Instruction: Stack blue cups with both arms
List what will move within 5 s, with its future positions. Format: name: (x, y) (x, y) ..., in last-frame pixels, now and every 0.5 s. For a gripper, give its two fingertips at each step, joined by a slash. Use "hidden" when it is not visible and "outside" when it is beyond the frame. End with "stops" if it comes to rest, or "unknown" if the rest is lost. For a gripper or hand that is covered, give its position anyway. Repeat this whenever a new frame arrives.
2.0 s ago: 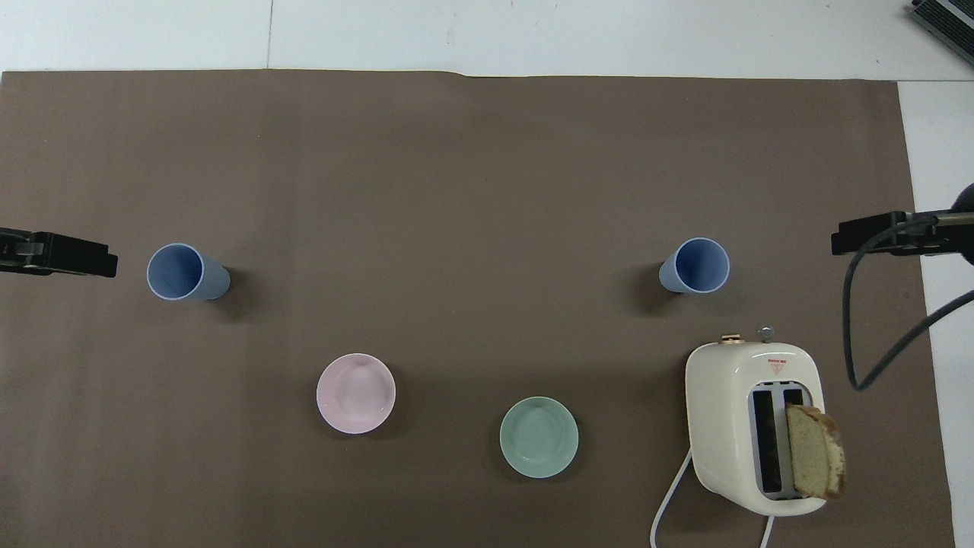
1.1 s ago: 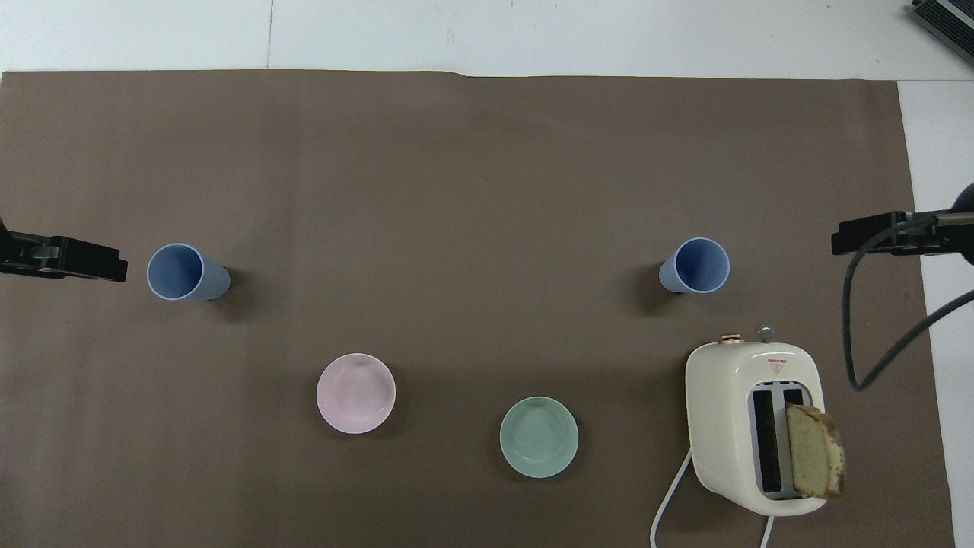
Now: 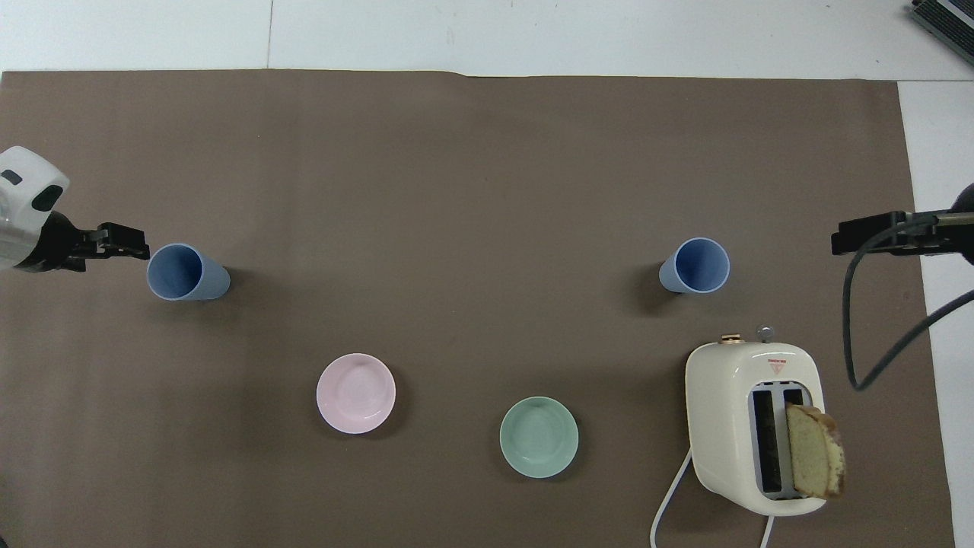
blue cup: (186, 272) (186, 272) (186, 272) (184, 259) (254, 228) (398, 249) (453, 265) stops
robot's left gripper: (140, 251)/(79, 263) (176, 263)/(120, 277) (174, 269)/(145, 276) (158, 262)/(156, 262) (234, 234)/(231, 235) (381, 257)/(378, 258) (433, 272)/(431, 272) (443, 265)/(425, 271) (402, 221)/(342, 238) (269, 215)/(197, 223) (174, 230)/(99, 230)
robot's right gripper: (926, 244)/(839, 244) (926, 244)/(839, 244) (926, 244)/(839, 244) (926, 244)/(839, 244) (926, 244)/(839, 244) (926, 244)/(839, 244) (926, 245)/(839, 245) (910, 253)/(826, 253) (830, 253)/(763, 252) (780, 245)/(722, 244) (758, 255)/(703, 254)

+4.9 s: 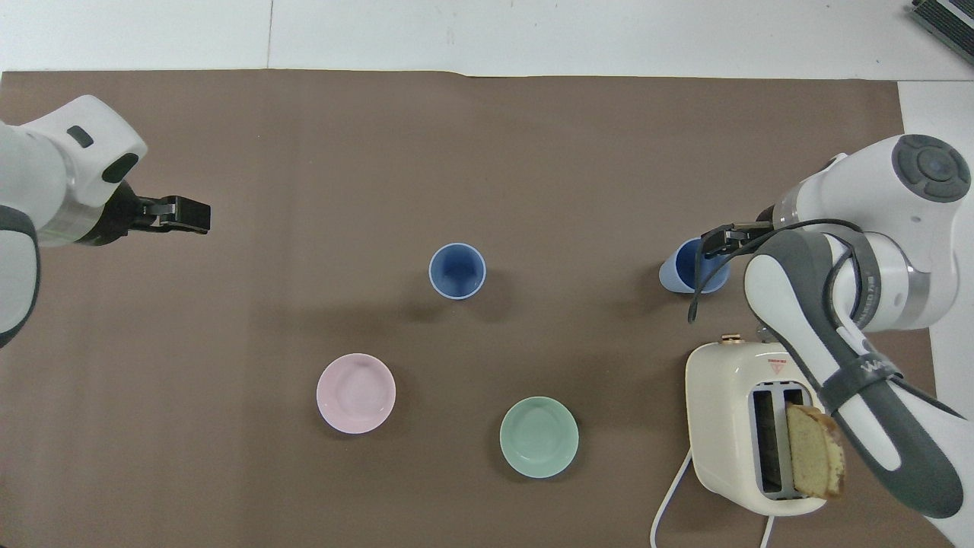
blue cup: (696, 266) (696, 266) (695, 249) (663, 222) (542, 245) (470, 259) (453, 250) (456, 250) (457, 255) (456, 261) (455, 264)
robot's left gripper: (200, 223)/(125, 225) (111, 246)/(35, 239) (50, 244)/outside (52, 263)/outside (61, 263)/outside (69, 264)/outside (66, 277)/outside stops
robot's right gripper: (765, 253)/(709, 252) (740, 257)/(702, 257) (716, 249)/(713, 249) (693, 225)/(690, 225) (564, 249)/(560, 248) (503, 267)/(499, 267) (482, 255)/(479, 254) (488, 252)/(485, 252) (491, 263)/(487, 263) (487, 270)/(483, 269) (486, 271)/(483, 271)

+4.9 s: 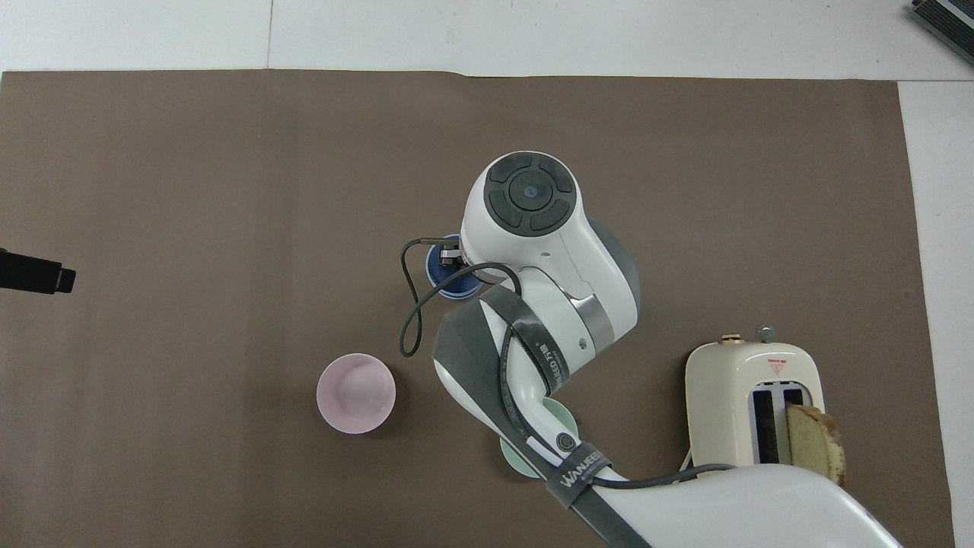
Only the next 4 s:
robot's right gripper: (486, 271)/(483, 271) (493, 271)/(479, 270) (517, 265)/(470, 260) (638, 221)/(569, 216) (780, 193)/(703, 201) (864, 198)/(780, 202) (860, 228)/(776, 232) (899, 241)/(814, 247) (919, 248)/(833, 254)

